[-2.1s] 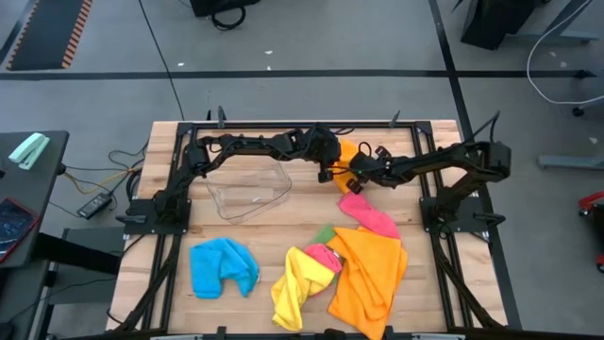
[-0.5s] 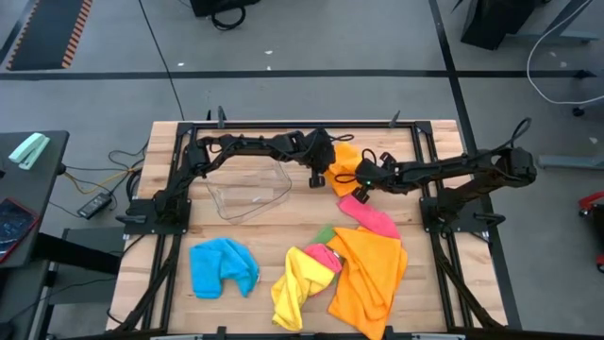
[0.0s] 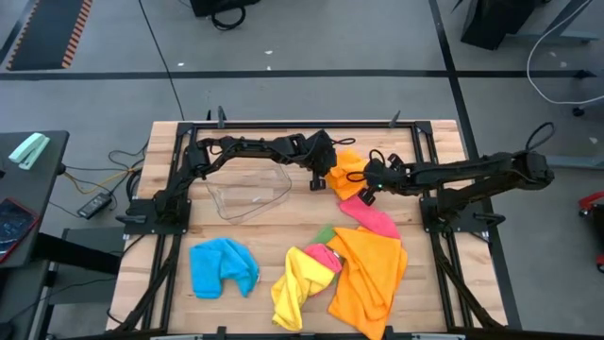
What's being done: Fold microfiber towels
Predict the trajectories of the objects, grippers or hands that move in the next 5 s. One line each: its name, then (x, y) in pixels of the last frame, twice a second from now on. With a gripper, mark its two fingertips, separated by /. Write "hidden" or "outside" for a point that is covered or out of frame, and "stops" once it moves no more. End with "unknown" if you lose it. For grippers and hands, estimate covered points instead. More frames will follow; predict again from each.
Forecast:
robot's left gripper: (331, 170)/(331, 171) (333, 174)/(333, 175) (333, 172)/(333, 174) (333, 172)/(333, 174) (332, 173)/(332, 174) (332, 174)/(332, 176) (343, 189)/(343, 190) (344, 198)/(344, 198) (343, 197)/(342, 201) (334, 185)/(333, 188) (330, 182)/(327, 188)
robot's right gripper: (367, 176)/(367, 176) (359, 185)/(364, 177) (353, 189)/(357, 178) (353, 185)/(359, 172) (361, 178)/(369, 166) (365, 175)/(375, 163) (370, 179)/(379, 167) (366, 194)/(373, 180) (352, 207)/(355, 193) (345, 203)/(346, 194) (348, 196)/(349, 194)

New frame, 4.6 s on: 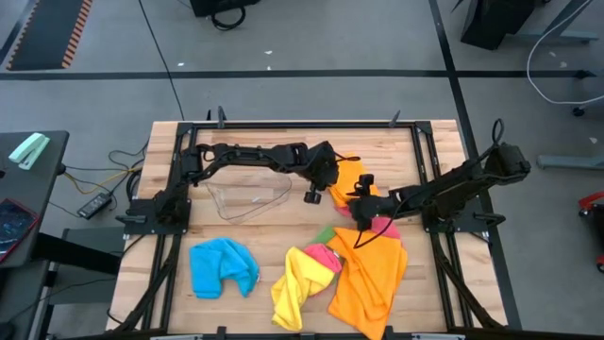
robot's left gripper: (332, 184)/(331, 188) (331, 181)/(327, 188) (336, 178)/(332, 189) (337, 170)/(334, 180) (332, 169)/(331, 178) (335, 171)/(334, 181) (335, 171)/(334, 178) (340, 159)/(339, 160) (335, 152)/(335, 154) (326, 165)/(326, 167) (320, 174)/(317, 182)
robot's right gripper: (346, 201)/(347, 194) (349, 193)/(349, 193) (352, 181)/(352, 181) (352, 186)/(353, 186) (353, 186)/(353, 186) (354, 186)/(354, 186) (353, 188)/(353, 187) (354, 184)/(354, 183) (351, 183)/(351, 183) (342, 197)/(342, 196) (345, 209)/(346, 202)

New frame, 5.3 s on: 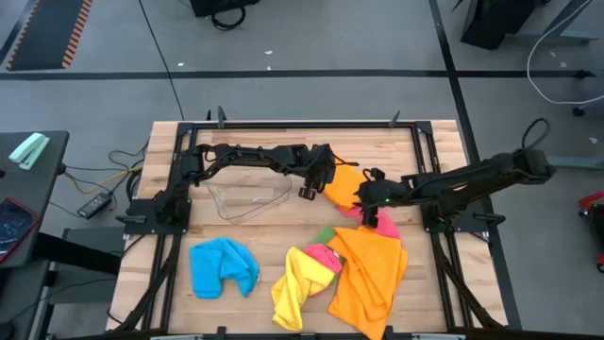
small orange microfiber towel: (345, 185) (343, 183) (345, 179) (347, 174) (348, 169) (349, 165) (349, 171) (348, 177) (357, 205) (351, 197) (358, 177)
robot's left gripper: (325, 172)/(322, 182) (331, 171)/(329, 179) (334, 173)/(334, 179) (331, 173)/(331, 178) (329, 175)/(329, 180) (329, 179)/(329, 184) (326, 182)/(326, 187) (329, 192)/(328, 195) (335, 206)/(335, 207) (323, 200)/(322, 204) (314, 207)/(313, 208)
robot's right gripper: (353, 202)/(354, 194) (357, 191)/(362, 185) (361, 187)/(366, 182) (364, 154)/(367, 147) (370, 186)/(369, 174) (369, 185)/(366, 171) (364, 180)/(363, 174) (370, 197)/(370, 197) (379, 219)/(379, 218) (371, 196)/(371, 195) (369, 174)/(370, 174)

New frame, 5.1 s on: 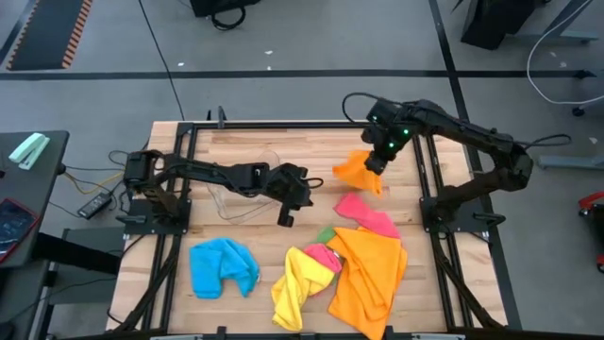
small orange microfiber towel: (360, 173) (326, 153) (339, 158) (353, 167) (357, 173) (348, 190) (344, 199) (343, 179) (342, 152) (313, 153) (329, 177)
robot's left gripper: (313, 205)/(312, 206) (308, 204)/(307, 205) (313, 202)/(312, 203) (316, 202)/(315, 204) (336, 172)/(336, 184) (345, 179)/(344, 192) (345, 187)/(345, 189) (345, 183)/(344, 190) (332, 199)/(331, 204) (327, 205)/(327, 206) (322, 207)/(322, 209)
robot's right gripper: (366, 170)/(367, 170) (329, 145)/(329, 145) (357, 160)/(358, 160) (373, 169)/(373, 169) (364, 169)/(364, 169) (353, 191)/(353, 191) (348, 197)/(348, 197) (357, 192)/(357, 191) (356, 151)/(357, 150) (318, 147)/(318, 146) (343, 178)/(343, 177)

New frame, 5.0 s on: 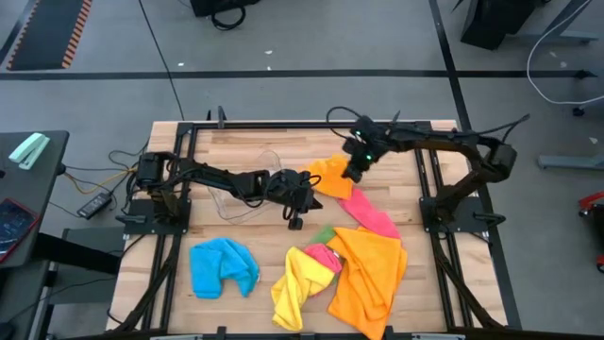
small orange microfiber towel: (329, 177) (340, 173) (339, 170) (338, 169) (333, 169) (327, 182) (329, 187) (332, 191) stops
robot's left gripper: (322, 207)/(322, 209) (322, 207)/(322, 208) (328, 201)/(328, 202) (331, 185)/(331, 186) (333, 167)/(334, 176) (331, 168)/(331, 179) (329, 169)/(329, 179) (333, 177)/(332, 188) (336, 178)/(334, 195) (339, 181)/(337, 192) (339, 190)/(339, 190)
robot's right gripper: (343, 178)/(343, 177) (358, 172)/(360, 170) (350, 170)/(353, 165) (349, 166)/(351, 162) (337, 168)/(337, 167) (336, 175)/(336, 175) (334, 182)/(334, 182) (338, 190)/(338, 189) (339, 194)/(338, 193) stops

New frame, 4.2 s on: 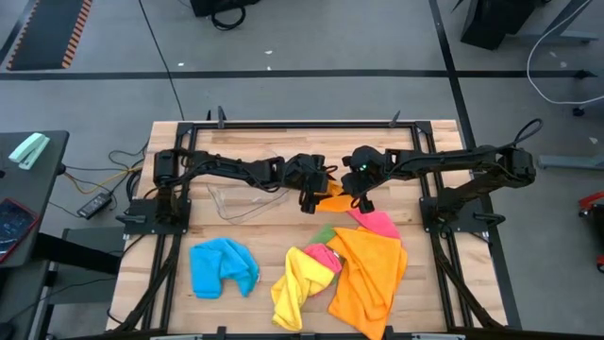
small orange microfiber towel: (334, 193) (335, 192) (336, 191) (335, 190) (327, 185) (320, 186) (326, 179) (331, 173) (334, 172) (336, 172) (339, 184)
robot's left gripper: (336, 181)/(333, 196) (339, 184)/(337, 190) (340, 190)/(340, 190) (337, 169)/(337, 169) (328, 168)/(328, 169) (320, 173)/(320, 173) (318, 169)/(318, 169) (322, 159)/(323, 160) (324, 158)/(324, 159) (325, 166)/(325, 166) (336, 164)/(336, 165)
robot's right gripper: (338, 195)/(338, 194) (339, 196)/(338, 195) (343, 198)/(342, 195) (357, 175)/(358, 168) (351, 181)/(352, 175) (350, 188)/(350, 182) (343, 193)/(342, 181) (340, 192)/(341, 177) (348, 186)/(348, 170) (354, 179)/(357, 167) (360, 173)/(363, 163)

